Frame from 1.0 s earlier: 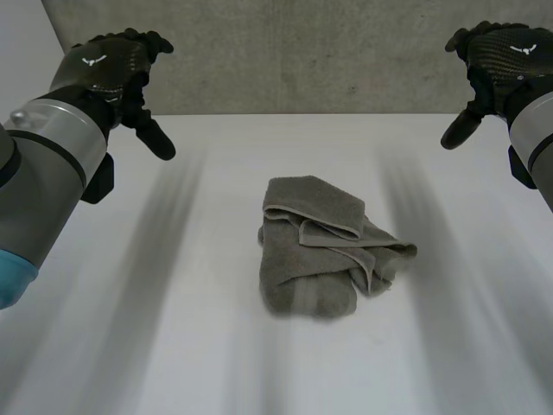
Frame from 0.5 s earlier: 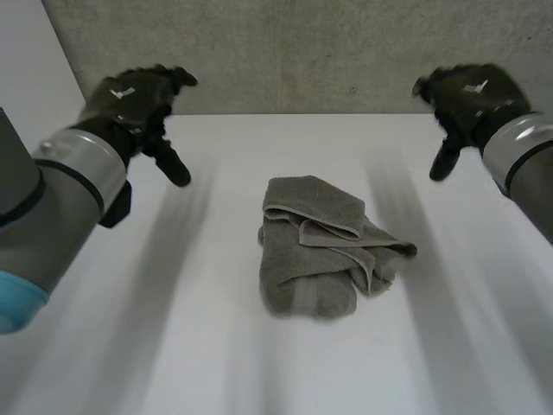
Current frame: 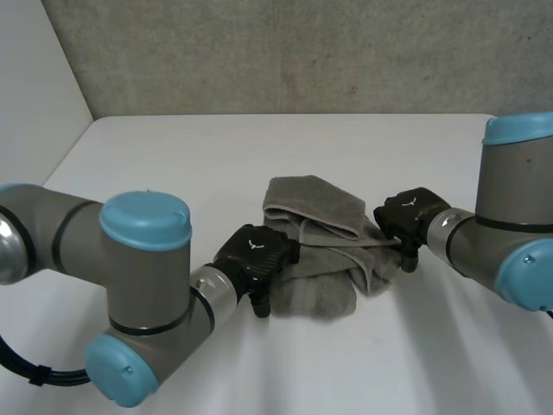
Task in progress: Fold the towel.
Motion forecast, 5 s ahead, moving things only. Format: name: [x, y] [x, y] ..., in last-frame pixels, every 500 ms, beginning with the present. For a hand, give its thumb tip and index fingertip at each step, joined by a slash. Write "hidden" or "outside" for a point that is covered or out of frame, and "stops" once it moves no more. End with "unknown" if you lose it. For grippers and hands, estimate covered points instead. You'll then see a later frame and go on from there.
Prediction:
gray towel: [322, 248] [330, 257] [337, 267] [343, 274] [343, 274] [344, 274] [339, 269] [295, 249] [250, 228] [223, 222] [240, 213]
left robot hand: [262, 313]/[295, 259] [262, 299]/[293, 231] [262, 286]/[292, 204] [274, 274]/[298, 183] [318, 272]/[324, 196] [308, 271]/[313, 218] [299, 255]/[307, 227] [268, 227]/[278, 201] [238, 199]/[250, 176] [221, 179]/[237, 153] [232, 162]/[253, 125]
right robot hand: [408, 268]/[386, 233] [412, 254]/[391, 205] [417, 240]/[396, 176] [415, 235]/[396, 162] [395, 258]/[387, 201] [406, 239]/[396, 216] [411, 226]/[399, 202] [401, 226]/[386, 184] [391, 226]/[372, 166] [353, 245]/[342, 176] [306, 240]/[314, 198]

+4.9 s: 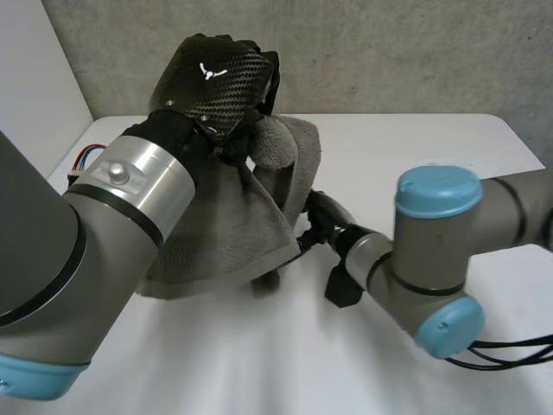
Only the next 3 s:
gray towel: [235, 213] [259, 212] [274, 231] [276, 190] [274, 242] [287, 242] [287, 243]
left robot hand: [241, 157]/[264, 119] [194, 178]/[211, 146] [207, 218]/[221, 190] [203, 215]/[218, 185] [194, 299]/[230, 225] [213, 283]/[236, 211] [231, 300]/[251, 252]
right robot hand: [289, 253]/[301, 207] [372, 188]/[369, 161] [387, 176]/[370, 151] [388, 181]/[364, 146] [394, 279]/[368, 250] [424, 251]/[411, 223] [424, 257]/[410, 231]

